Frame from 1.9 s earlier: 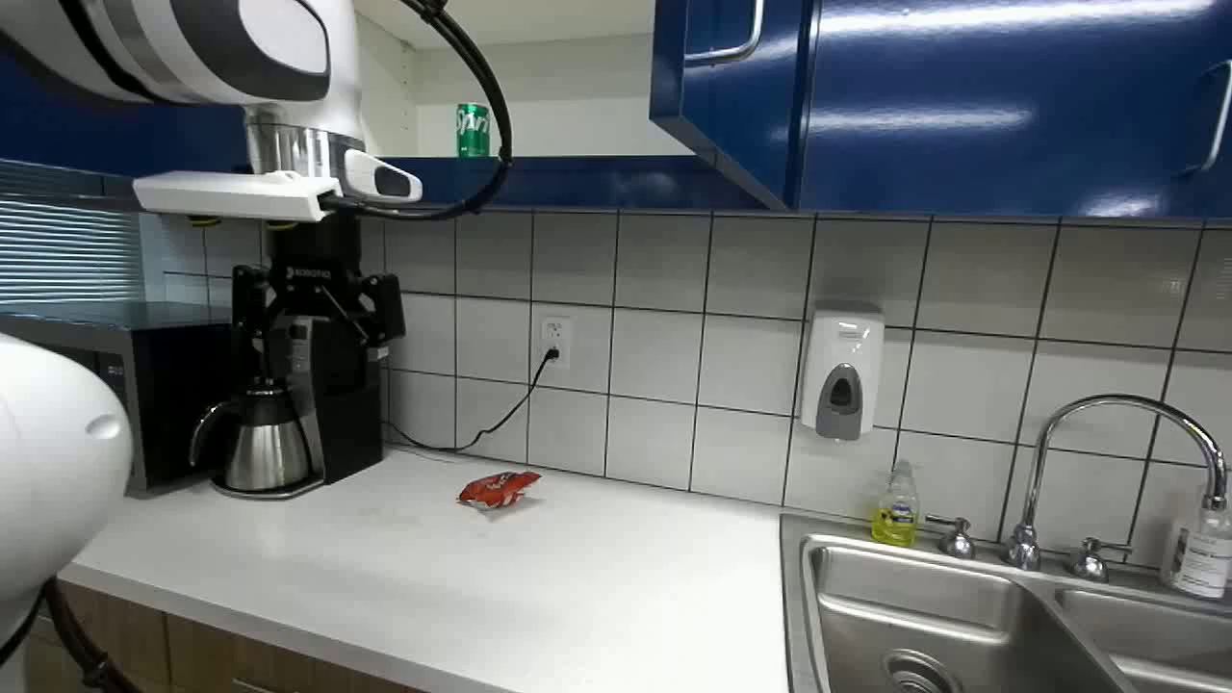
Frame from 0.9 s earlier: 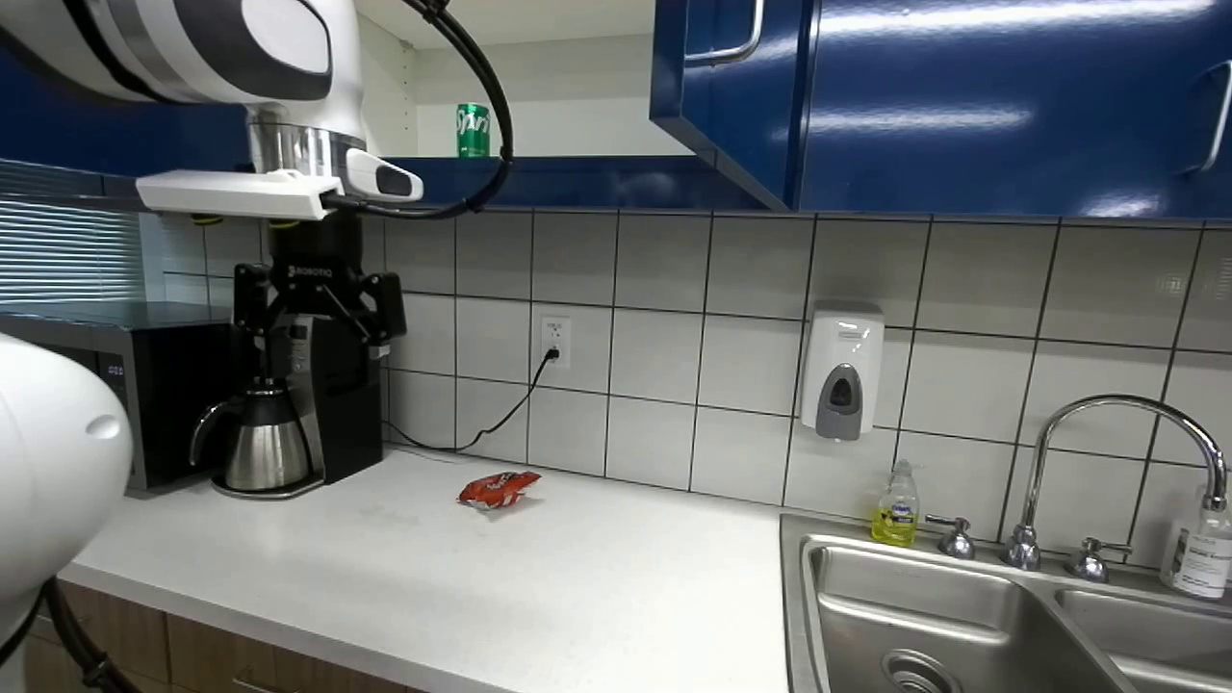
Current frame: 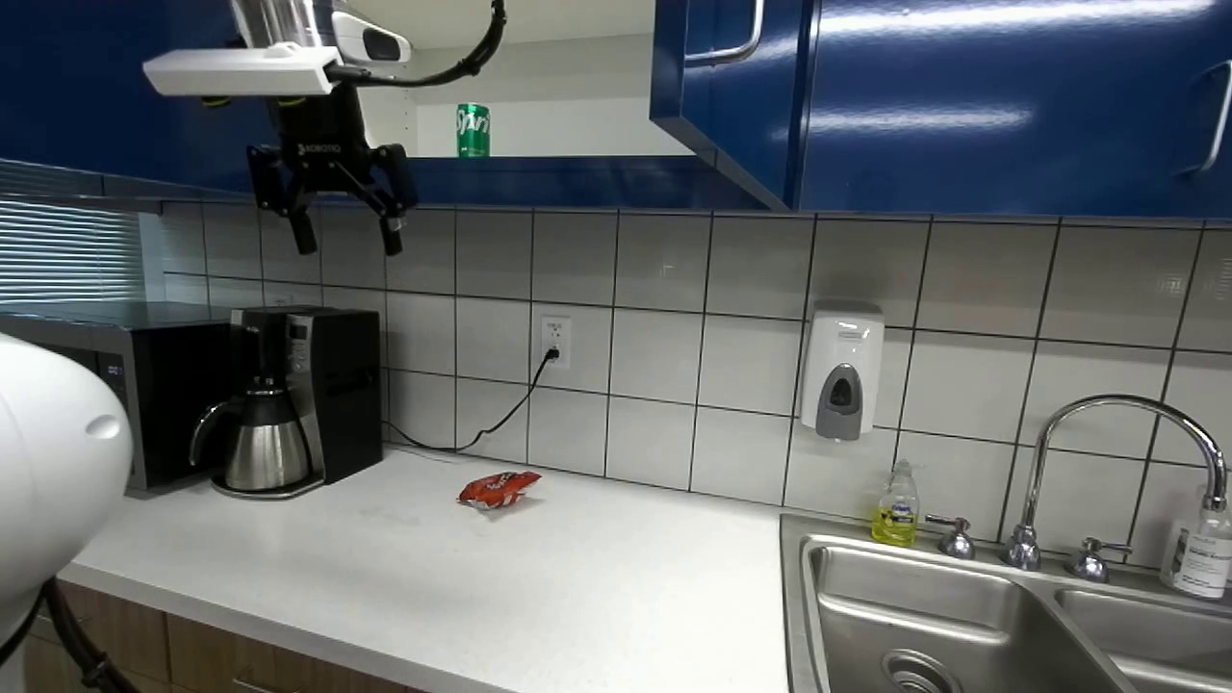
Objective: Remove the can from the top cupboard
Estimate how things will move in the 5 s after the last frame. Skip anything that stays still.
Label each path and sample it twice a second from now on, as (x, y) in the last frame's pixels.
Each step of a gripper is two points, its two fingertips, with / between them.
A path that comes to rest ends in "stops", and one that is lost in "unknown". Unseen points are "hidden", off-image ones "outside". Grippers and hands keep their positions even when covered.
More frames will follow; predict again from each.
gripper: (395, 253)/(315, 254) (396, 186)/(318, 190) (404, 136)/(330, 140) (429, 119)/(360, 122) (455, 110)/(392, 114) (471, 97)/(413, 101) (479, 102)/(426, 107) (487, 107)/(437, 112) (493, 122)/(445, 127) (484, 129)/(438, 133) (487, 134)/(442, 139)

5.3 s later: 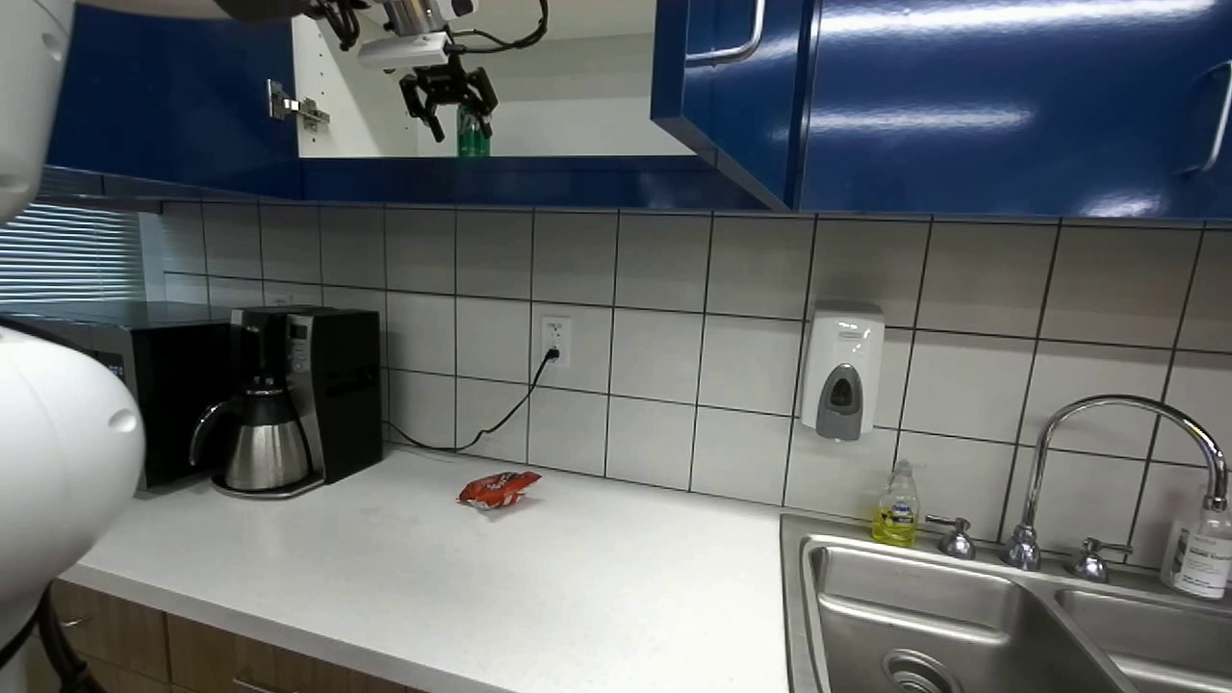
green Sprite can: (474, 133) (474, 133) (473, 133) (472, 133) (472, 133) (469, 122) (459, 97) (439, 80) (411, 90) (383, 119) (380, 172)
gripper: (488, 136)/(443, 141) (492, 138)/(448, 144) (496, 137)/(453, 142) (491, 145)/(462, 148) (490, 145)/(461, 148) (488, 125)/(459, 128) (480, 102)/(450, 105) (460, 83)/(427, 86) (441, 88)/(405, 92) (411, 124)/(371, 127) (405, 175)/(363, 177)

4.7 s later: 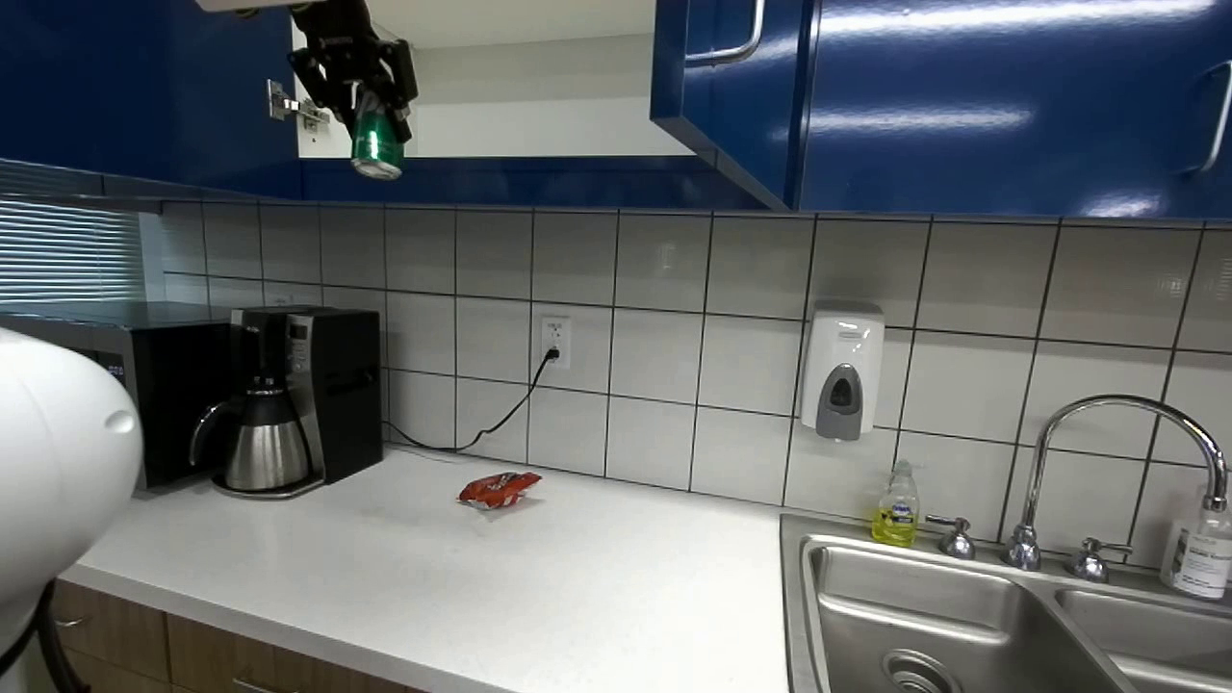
green Sprite can: (377, 135) (381, 191) (391, 254) (405, 332) (417, 381) (428, 428) (439, 475) (439, 477) (439, 479) (445, 483) (459, 493)
gripper: (406, 140)/(365, 143) (409, 195)/(366, 198) (417, 264)/(375, 264) (431, 342)/(390, 341) (444, 406)/(404, 404) (451, 450)/(412, 448) (460, 480)/(422, 477) (461, 481)/(423, 478) (460, 484)/(421, 481) (462, 491)/(425, 488) (481, 488)/(446, 484)

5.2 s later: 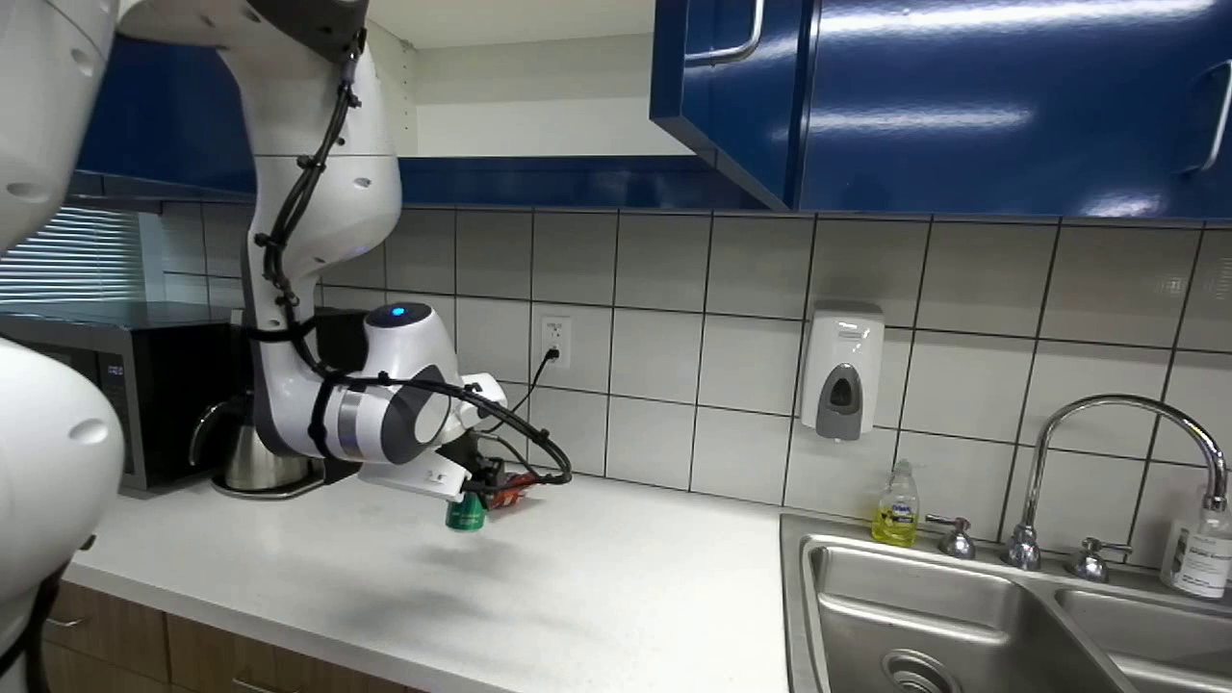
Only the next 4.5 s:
gripper: (486, 501)/(451, 497) (488, 519)/(456, 514) (488, 520)/(457, 516) (492, 516)/(462, 513) (491, 513)/(461, 510) (496, 518)/(450, 514) (489, 531)/(442, 526) (467, 535)/(417, 529) (449, 539)/(395, 534) (445, 521)/(387, 518)

